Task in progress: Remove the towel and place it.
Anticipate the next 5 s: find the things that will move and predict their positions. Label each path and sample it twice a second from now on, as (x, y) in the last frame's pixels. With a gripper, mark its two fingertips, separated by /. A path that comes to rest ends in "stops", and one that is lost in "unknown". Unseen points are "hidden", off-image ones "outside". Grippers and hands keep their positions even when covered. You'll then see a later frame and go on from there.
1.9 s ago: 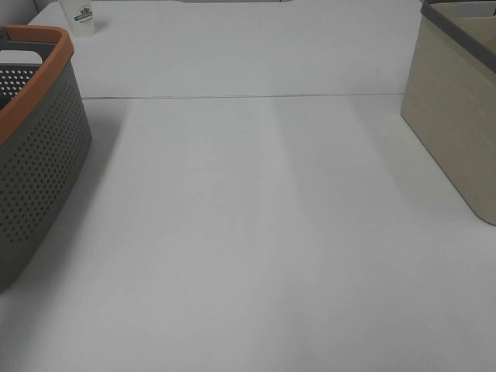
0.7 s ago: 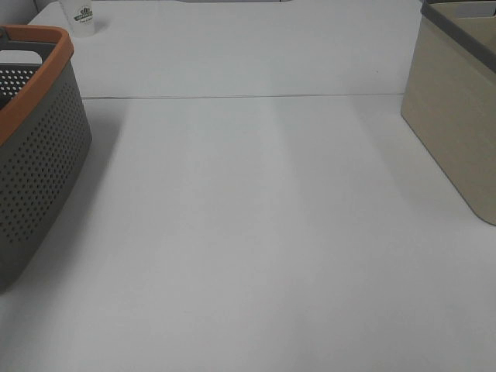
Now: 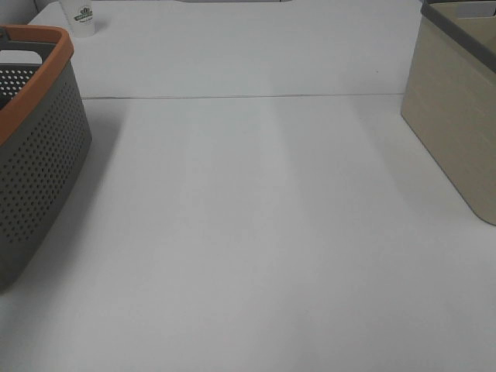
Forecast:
dark grey towel: (3, 103) (3, 103) hidden hidden (14, 51) (9, 47) (144, 49) (259, 74) (253, 122) (236, 114) (240, 107)

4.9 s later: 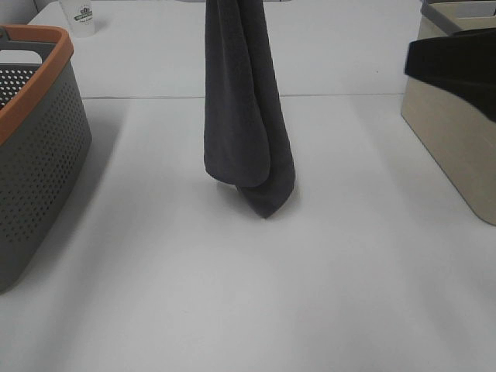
dark grey towel: (246, 109) (234, 106) (235, 110) (235, 110) (235, 109) (234, 108) (226, 104) (255, 82) (271, 79) (263, 74) (272, 45)
right gripper: (408, 59)/(451, 43) (314, 125)/(343, 103) (261, 182)/(289, 155) (241, 171)/(268, 148) (236, 164)/(258, 147) (232, 158)/(246, 148) (274, 149)/(279, 143) (378, 50)/(383, 46) (422, 11)/(425, 7) (372, 17)/(377, 12) outside

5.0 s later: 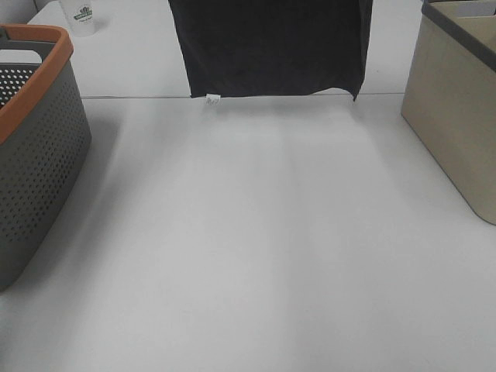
dark grey towel: (272, 45) (296, 83) (293, 139) (277, 157) (273, 171) (276, 183) (279, 194) stops
left gripper: outside (197, 38)/(195, 46) (198, 113)/(195, 123) (179, 165)/(176, 175) (172, 182)/(168, 188) (180, 160)/(170, 152) (189, 138)/(172, 116) (228, 27)/(212, 11) outside outside outside
right gripper: outside (383, 88)/(384, 82) (381, 180)/(380, 173) (374, 205)/(374, 198) (372, 210)/(375, 202) (377, 196)/(388, 183) (382, 181)/(401, 164) (378, 54)/(395, 51) outside outside outside

